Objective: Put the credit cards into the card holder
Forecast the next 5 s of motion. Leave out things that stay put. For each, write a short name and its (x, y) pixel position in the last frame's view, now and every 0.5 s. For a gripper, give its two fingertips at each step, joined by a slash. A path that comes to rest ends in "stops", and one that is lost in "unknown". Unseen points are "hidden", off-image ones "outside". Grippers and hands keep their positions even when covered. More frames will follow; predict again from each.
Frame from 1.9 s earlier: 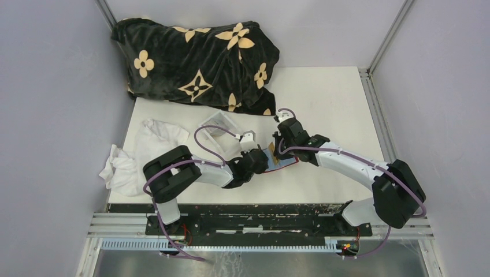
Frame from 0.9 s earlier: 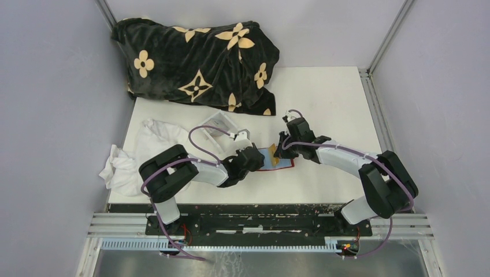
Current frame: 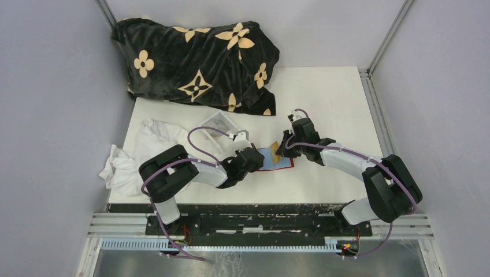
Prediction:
gold credit card: (276, 152) (276, 152) (276, 152) (276, 153) (276, 154) (276, 156) (275, 157) (272, 157) (270, 157) stops
robot's left gripper: (260, 157)/(262, 157) (260, 157)/(262, 157) (260, 157)/(262, 157) (260, 157)/(261, 157) (260, 157)/(261, 157) (260, 157)/(261, 157) (260, 157)/(261, 157) (257, 158)/(261, 157) (250, 161)/(255, 160) (244, 163)/(249, 162) (244, 162)/(247, 161)
robot's right gripper: (277, 152)/(277, 152) (276, 153)/(276, 153) (276, 154)/(276, 154) (276, 153)/(276, 153) (277, 155)/(277, 155) (276, 157)/(276, 157) (274, 158)/(274, 158) (273, 157)/(273, 157) (271, 158)/(271, 158) stops

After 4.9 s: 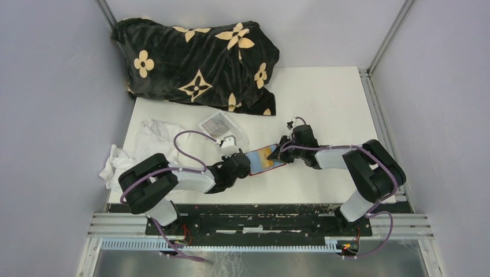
red card holder with blue sleeves: (265, 159) (266, 159) (266, 159) (266, 160) (266, 161) (266, 162) (269, 164) (271, 166) (273, 167) stops
gold credit card: (266, 157) (267, 158) (267, 158) (268, 159) (266, 159) (263, 160) (264, 162) (265, 164) (267, 165) (269, 166) (273, 165)
robot's left gripper: (244, 162)/(247, 162) (245, 161)/(248, 160) (245, 160)/(247, 159) (246, 159)/(247, 159) (246, 158)/(247, 158) (247, 157)/(248, 157) (250, 159)/(250, 159) (251, 161)/(251, 161) (253, 163)/(253, 163) stops

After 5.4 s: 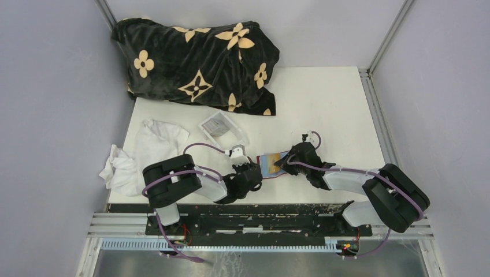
red card holder with blue sleeves: (276, 165) (280, 165) (281, 165) (282, 165) (284, 165) (284, 163) (283, 159) (283, 158) (285, 161) (288, 165) (289, 167)
robot's left gripper: (258, 166)/(258, 166) (262, 169)/(262, 169) (263, 169)/(263, 169) (265, 169)/(265, 169) (266, 169)/(266, 169) (266, 169)/(266, 169) (268, 169)/(268, 169) (268, 169)/(268, 169) (268, 167)/(268, 167) stops
robot's right gripper: (276, 163)/(276, 163) (280, 164)/(280, 164) (281, 164)/(281, 164) (283, 163)/(283, 163) (284, 163)/(284, 163) (286, 163)/(286, 163) (285, 161)/(285, 161) (280, 161)/(280, 161) (281, 165)/(281, 165) (280, 167)/(280, 167) (283, 170)/(288, 171)

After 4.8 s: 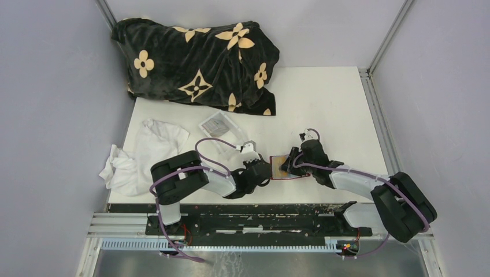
red card holder with blue sleeves: (289, 167) (289, 167) (289, 167) (286, 165) (276, 163) (269, 162) stops
gold credit card: (280, 167) (280, 167) (279, 167) (276, 166) (267, 163) (259, 162) stops
robot's left gripper: (268, 165)/(268, 165) (268, 165)/(268, 165) (267, 165)/(267, 165) (265, 165)/(265, 165) (254, 161)/(254, 161) (244, 162)/(246, 161) (229, 158)/(235, 156) (203, 155)/(214, 149) (194, 155)/(204, 149) (193, 152)/(202, 146) (195, 151)/(203, 145)
robot's right gripper: (280, 168)/(283, 169) (288, 173)/(294, 174) (292, 168)/(292, 168) (287, 167)/(287, 167) (282, 166)/(282, 166) (277, 158)/(279, 158) (264, 132)/(269, 131) (230, 116)/(236, 114) (215, 125)/(222, 121) (213, 119)/(220, 115) (212, 122)/(219, 120)

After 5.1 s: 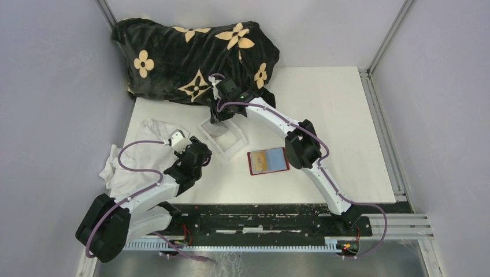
silver credit card with black stripe: (217, 128) (215, 129) (214, 130) (215, 129) (219, 124) (228, 129) (241, 147) (253, 165) stops
robot's left gripper: (195, 151)/(204, 145) (196, 151)/(204, 144) (196, 151)/(204, 144) (197, 150)/(204, 144) (196, 149)/(204, 143) (198, 144)/(208, 138) (219, 136)/(229, 134) (242, 147)/(248, 151) (248, 157)/(252, 163) (252, 163)/(253, 167) (252, 164)/(253, 166)
robot's right gripper: (212, 122)/(217, 120) (211, 123)/(213, 122) (211, 124)/(213, 124) (211, 125)/(212, 125) (216, 122)/(216, 122) (225, 121)/(225, 121) (244, 133)/(244, 133) (257, 156)/(257, 156) stops

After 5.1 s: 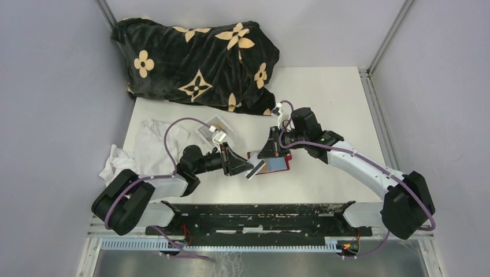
silver credit card with black stripe: (255, 167) (258, 167) (262, 170) (262, 161) stops
robot's left gripper: (252, 164)/(253, 166) (254, 164)/(254, 164) (260, 167)/(260, 167) (262, 158)/(262, 158) stops
robot's right gripper: (258, 156)/(258, 156) (260, 157)/(260, 157) (267, 147)/(271, 147) (281, 152)/(281, 152) (284, 153)/(284, 153) stops

